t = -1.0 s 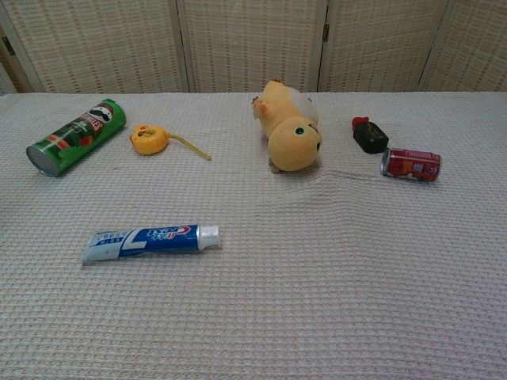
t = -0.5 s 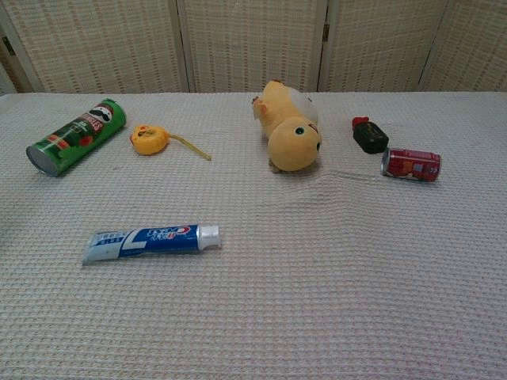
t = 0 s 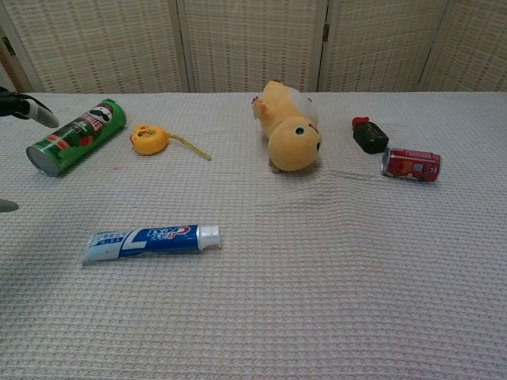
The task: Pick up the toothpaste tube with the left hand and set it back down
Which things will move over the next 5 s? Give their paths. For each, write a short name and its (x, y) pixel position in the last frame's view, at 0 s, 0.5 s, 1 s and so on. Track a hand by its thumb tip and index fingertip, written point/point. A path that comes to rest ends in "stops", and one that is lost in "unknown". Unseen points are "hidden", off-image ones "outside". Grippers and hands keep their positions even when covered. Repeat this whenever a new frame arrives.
blue and white toothpaste tube: (151, 241) (151, 241) (152, 241) (161, 236) (164, 234) (159, 227) (176, 156) (205, 100) (229, 92) (241, 94) (241, 96)
left robot hand: (17, 207)/(57, 125) (104, 243)/(147, 177) (130, 252)/(169, 202) (120, 237)/(165, 203) (129, 245)/(168, 218) (153, 237)/(167, 215) (172, 166)/(180, 141) (200, 111)/(206, 83) (224, 103)/(229, 75) (235, 105)/(239, 77) (236, 107)/(240, 78)
right robot hand: outside outside outside outside outside outside outside (465, 76)/(483, 0) (362, 75)/(376, 0) (323, 80)/(327, 0) (313, 78)/(319, 0)

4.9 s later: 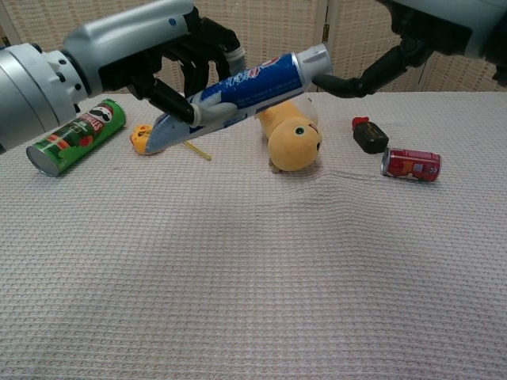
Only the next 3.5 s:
blue and white toothpaste tube: (241, 97) (241, 95) (239, 106) (237, 122) (227, 130) (214, 171) (210, 206) (216, 222)
left robot hand: (236, 108)/(240, 79) (238, 107)/(241, 75) (234, 121)/(238, 85) (231, 137)/(236, 104) (222, 143)/(227, 112) (208, 181)/(218, 156) (179, 187)/(196, 165) (147, 162)/(172, 138)
right robot hand: (313, 80)/(318, 0) (314, 71)/(321, 0) (321, 57)/(331, 0) (314, 51)/(327, 0) (311, 58)/(322, 0) (430, 72)/(433, 1) (501, 80)/(499, 2) outside

